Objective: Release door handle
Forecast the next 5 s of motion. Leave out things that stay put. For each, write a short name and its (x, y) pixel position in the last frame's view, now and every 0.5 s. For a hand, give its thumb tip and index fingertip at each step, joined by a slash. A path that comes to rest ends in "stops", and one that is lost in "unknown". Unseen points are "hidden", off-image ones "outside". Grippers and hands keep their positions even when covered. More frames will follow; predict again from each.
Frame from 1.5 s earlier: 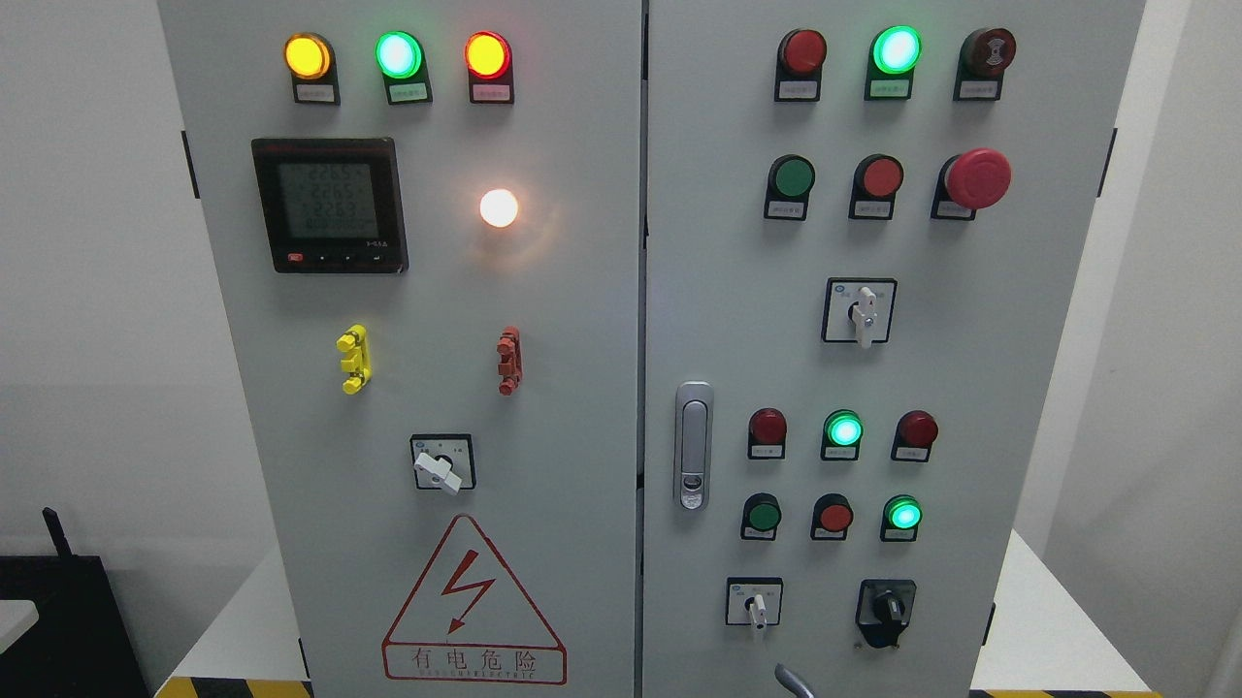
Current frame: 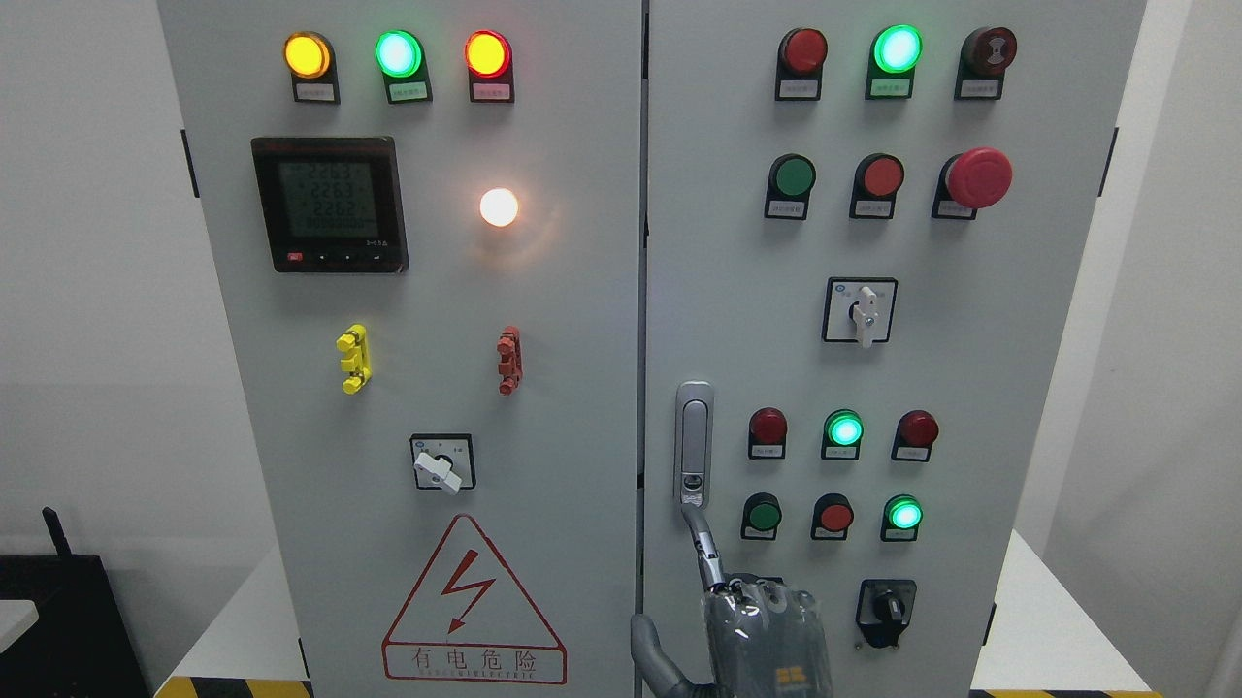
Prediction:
grey five-fingered robot hand: (640, 618)/(689, 504) (640, 616)/(688, 503) (639, 613)/(687, 502) (641, 607)/(690, 500) (645, 601)/(693, 498) (645, 603)/(693, 496) (645, 604)/(693, 494) (646, 601)/(693, 493) (651, 595)/(695, 495) (662, 583)/(701, 500) (671, 573)/(707, 512)

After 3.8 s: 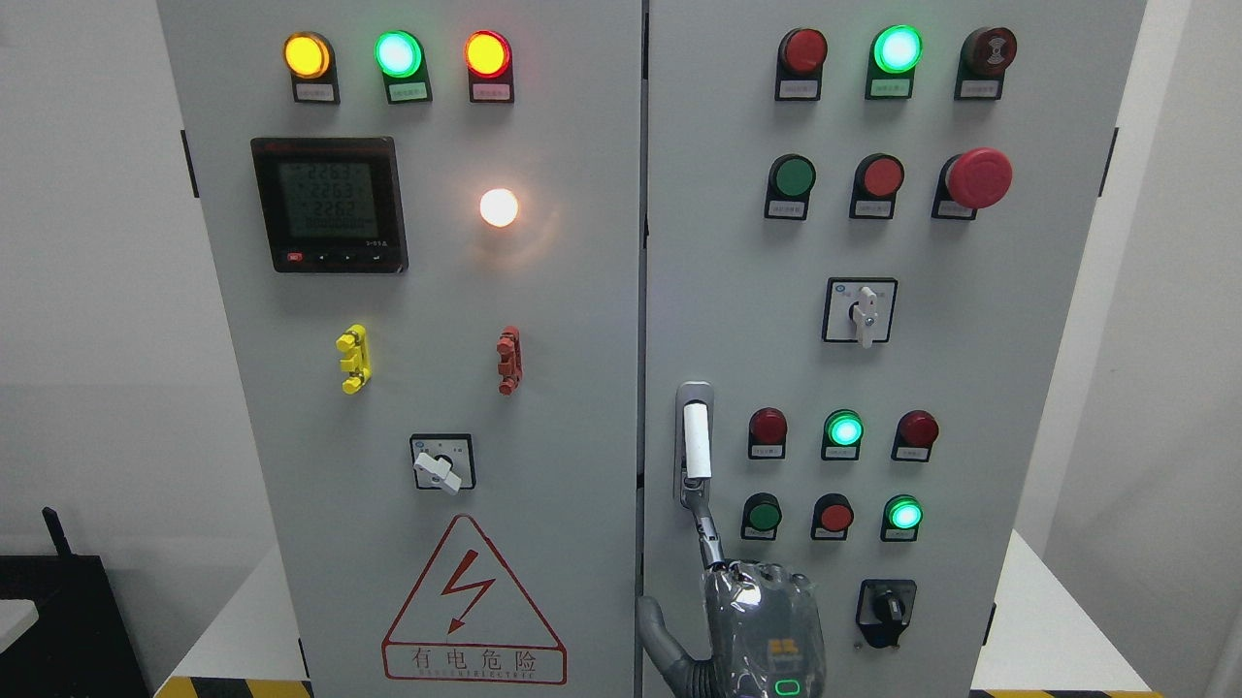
grey five-fingered robot hand: (646, 599)/(693, 493) (658, 588)/(699, 498) (669, 576)/(705, 503) (668, 572)/(708, 539) (669, 563)/(711, 546) (669, 553)/(716, 565) (671, 535)/(723, 563) (670, 516)/(729, 556) (665, 501)/(728, 544) (660, 489)/(725, 530) (664, 481)/(725, 523)

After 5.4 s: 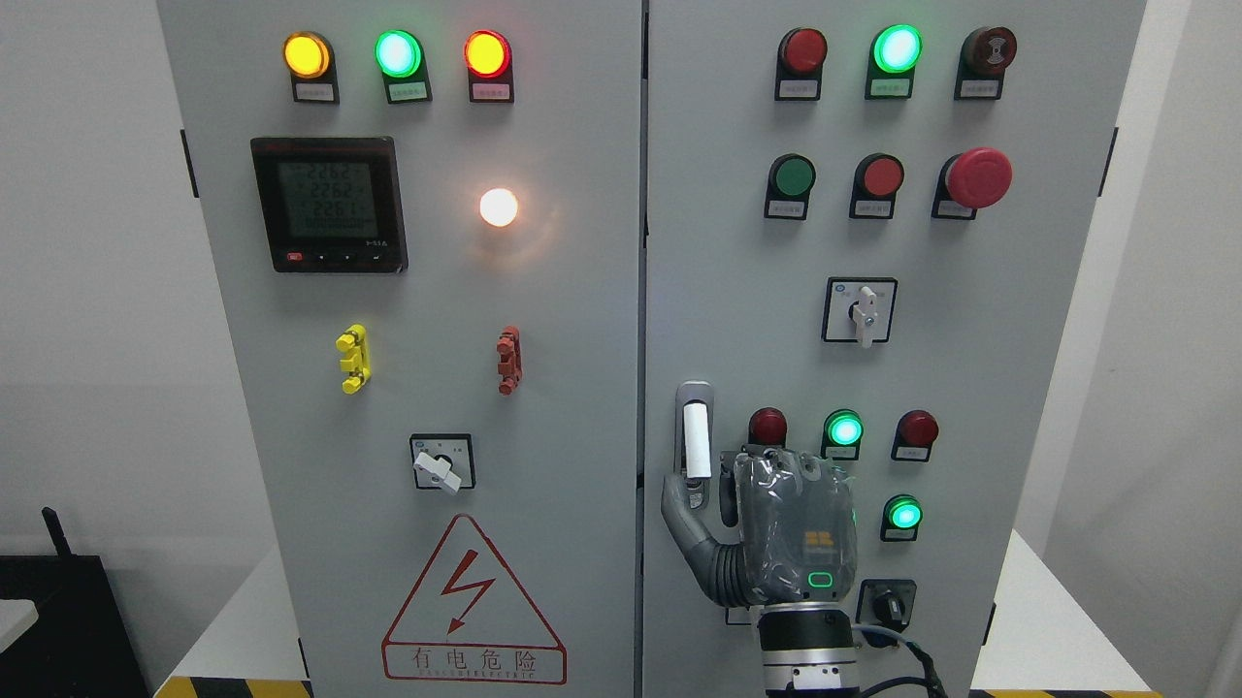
grey five-fingered robot hand: (673, 475)/(728, 520) (676, 474)/(731, 518) (682, 472)/(735, 518) (689, 469)/(739, 518) (694, 468)/(745, 518) (699, 469)/(748, 518) (704, 471)/(752, 518) (709, 468)/(755, 514) (715, 460)/(758, 511) (722, 454)/(761, 508) (726, 452)/(764, 504)

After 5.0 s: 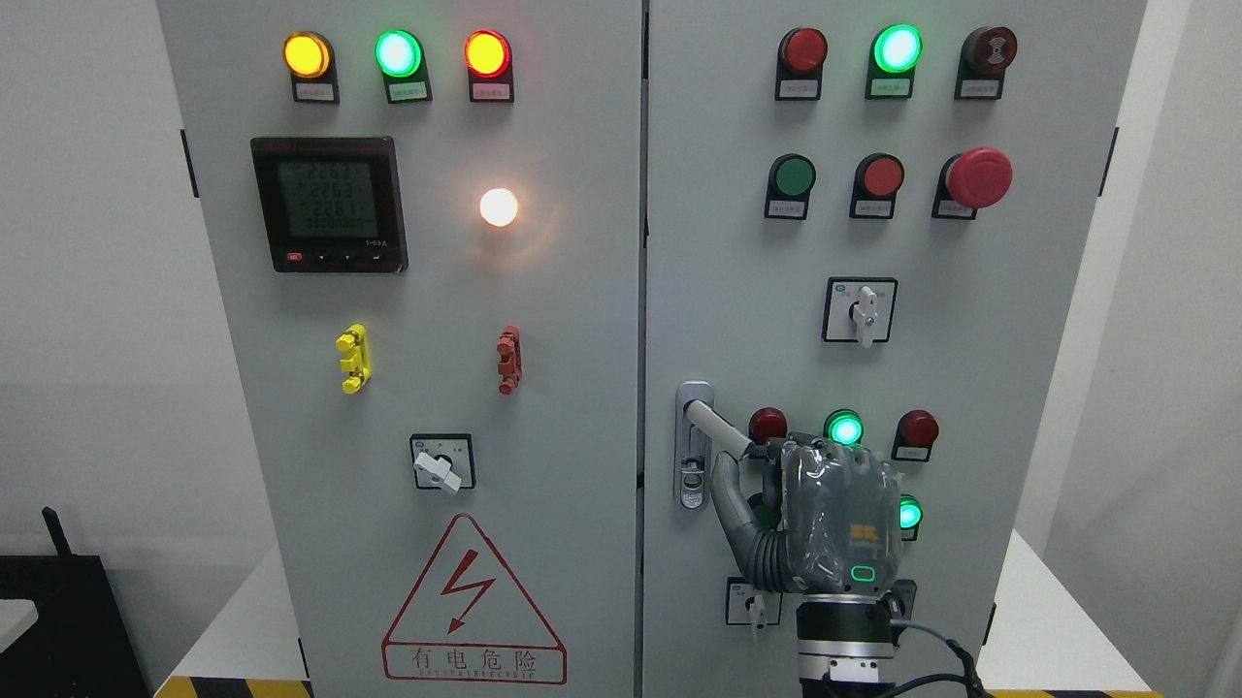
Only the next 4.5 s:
grey five-fingered robot hand: (726, 452)/(765, 504) (729, 449)/(767, 500) (731, 444)/(772, 495) (734, 439)/(778, 489) (735, 448)/(776, 499) (739, 469)/(774, 512) (747, 507)/(774, 532) (758, 529)/(792, 512) (771, 539)/(823, 463) (778, 545)/(842, 432)

